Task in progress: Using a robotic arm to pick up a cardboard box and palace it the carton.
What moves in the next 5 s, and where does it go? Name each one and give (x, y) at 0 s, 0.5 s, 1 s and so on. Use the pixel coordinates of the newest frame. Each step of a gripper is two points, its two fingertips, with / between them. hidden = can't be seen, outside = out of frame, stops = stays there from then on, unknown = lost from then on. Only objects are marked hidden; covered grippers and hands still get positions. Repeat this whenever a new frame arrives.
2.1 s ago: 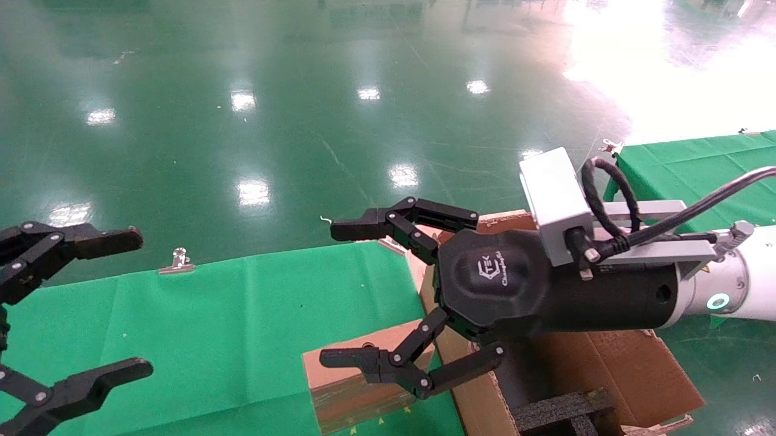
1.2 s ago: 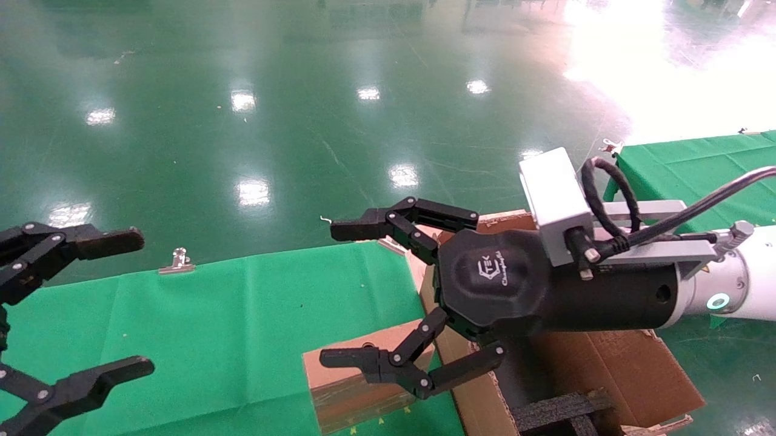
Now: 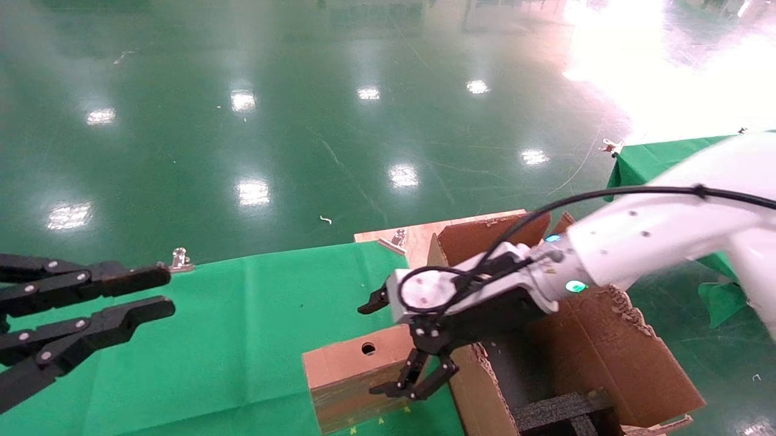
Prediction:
small brown cardboard box: (365, 375) (365, 375) (365, 375) (365, 375) (363, 368) (385, 339) (448, 287) (511, 236) (594, 281) (590, 282) (593, 299)
robot's left gripper: (79, 325)/(75, 291) (80, 312)/(79, 303) (80, 314)/(78, 300) (76, 335)/(71, 283) (61, 365)/(54, 266) (51, 380)/(44, 259) stops
robot's right gripper: (375, 385)/(363, 322) (391, 375)/(372, 321) (398, 372)/(377, 321) (395, 370)/(377, 326) (387, 361)/(377, 336) (374, 286)/(369, 268) (402, 200)/(399, 182) (519, 210)/(517, 193) (612, 264)/(611, 249) (613, 276)/(614, 262) (609, 289)/(617, 279)

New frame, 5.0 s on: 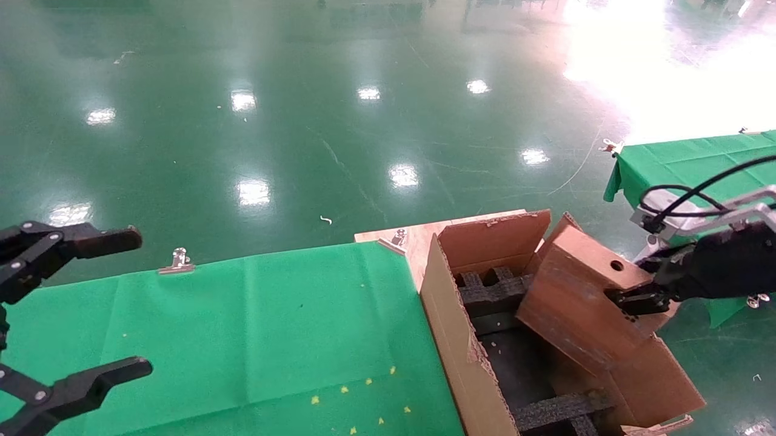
small brown cardboard box: (593, 299) (596, 303) (600, 306) (597, 310) (588, 314) (578, 320) (575, 334) (575, 342) (572, 345) (571, 346) (566, 347)
robot's right gripper: (609, 289)/(617, 279) (606, 290)/(616, 283) (610, 293)/(622, 288) (609, 294)/(621, 290) (598, 299)/(610, 295) (585, 309)/(596, 305) (579, 330)/(589, 327) (576, 344)/(585, 341) (572, 351)/(580, 348) (571, 352)/(580, 348) (566, 346)/(587, 338)

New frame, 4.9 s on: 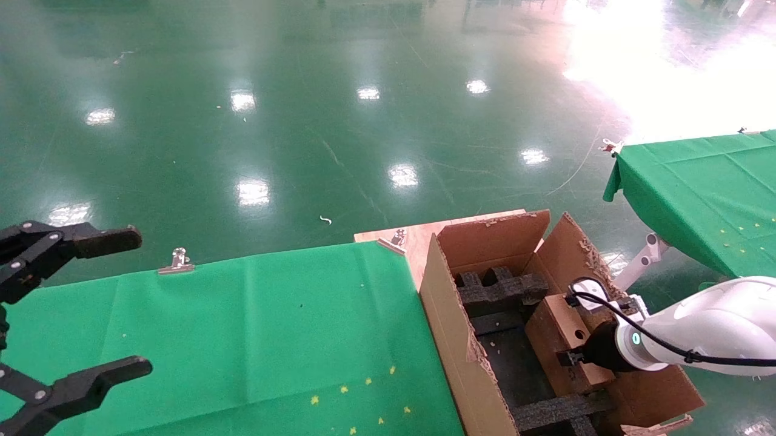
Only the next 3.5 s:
small brown cardboard box: (570, 346) (550, 351) stops
robot's right gripper: (568, 348)/(585, 342) (554, 307)/(586, 297) (478, 217)/(517, 205) (431, 189)/(470, 178) (402, 221)/(439, 203) (359, 262)/(390, 230) (326, 300)/(348, 247) (319, 338)/(327, 250)

